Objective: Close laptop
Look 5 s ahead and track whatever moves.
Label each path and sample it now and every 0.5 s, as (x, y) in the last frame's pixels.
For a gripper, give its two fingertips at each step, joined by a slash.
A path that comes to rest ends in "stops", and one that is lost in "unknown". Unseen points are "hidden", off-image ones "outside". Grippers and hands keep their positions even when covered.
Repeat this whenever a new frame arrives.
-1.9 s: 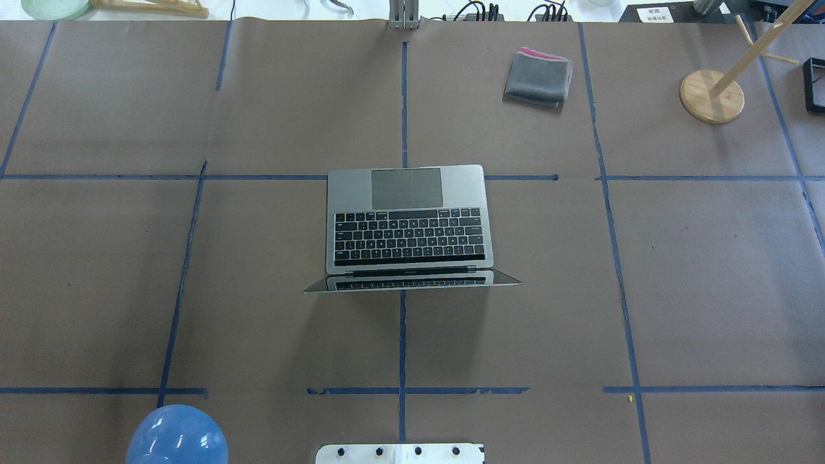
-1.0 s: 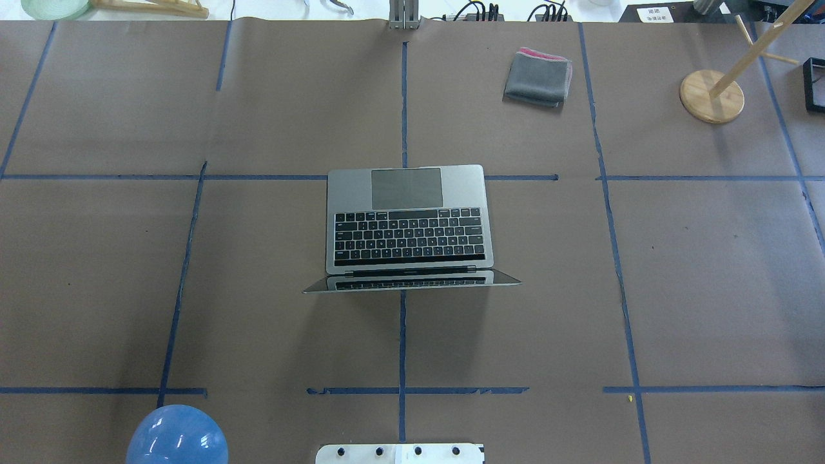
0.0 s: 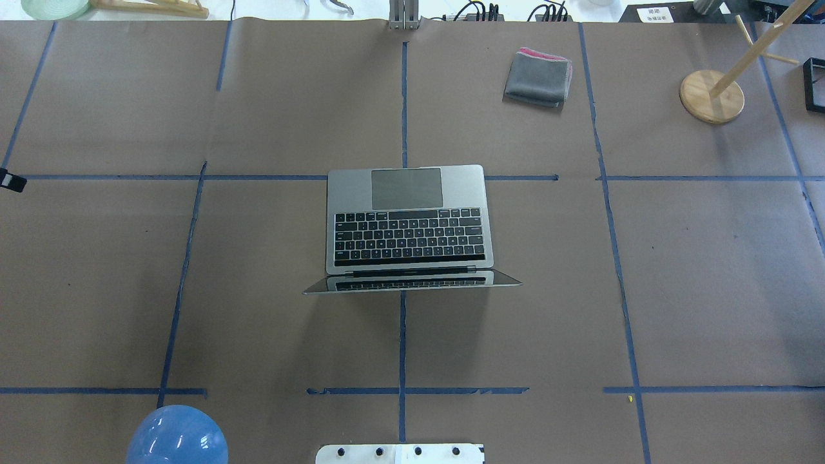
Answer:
robot's left gripper: outside/(20, 184) (72, 206)/(110, 211) (154, 229)/(191, 227) (214, 258)/(237, 257) (242, 278)/(242, 278) (268, 295)/(268, 295) (289, 316)/(289, 316) (307, 322)/(307, 322) (316, 321)/(316, 321) (323, 313)/(323, 313) (324, 302)/(324, 302)
robot's right gripper: outside (754, 210)/(785, 216) (649, 261)/(679, 264) (617, 314)/(631, 312) (572, 360)/(575, 360) (547, 363)/(548, 363) (522, 352)/(523, 352) (520, 324)/(520, 324) (513, 303)/(513, 303) (509, 283)/(509, 283) (508, 268)/(509, 268)

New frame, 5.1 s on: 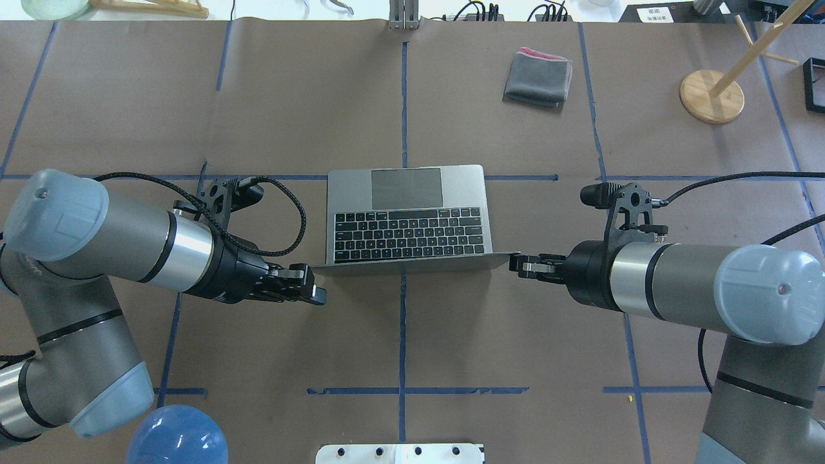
robot's left gripper: (324, 299)/(325, 299) (321, 278)/(321, 278) (313, 247)/(313, 246) (319, 225)/(319, 225) (325, 214)/(326, 214) (331, 202)/(331, 202) (337, 192)/(337, 192) (339, 190)/(339, 190) (305, 178)/(325, 172) (197, 153)/(247, 152) (25, 110)/(80, 128)
robot's right gripper: (508, 264)/(508, 264) (501, 253)/(501, 253) (501, 244)/(502, 244) (494, 218)/(494, 218) (490, 182)/(490, 182) (476, 161)/(476, 161) (468, 162)/(468, 162) (463, 160)/(464, 160) (477, 138)/(499, 145) (567, 111)/(612, 119) (714, 102)/(760, 99)

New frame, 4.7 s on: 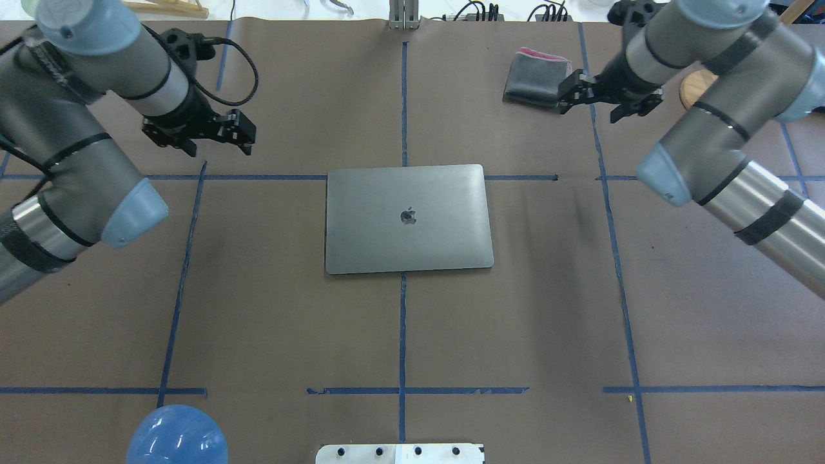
robot's left gripper: (136, 136)/(189, 144) outside/(6, 121) outside outside outside outside outside stops
robot's right gripper: (625, 105)/(670, 110) (778, 108)/(824, 100) outside outside outside outside stops

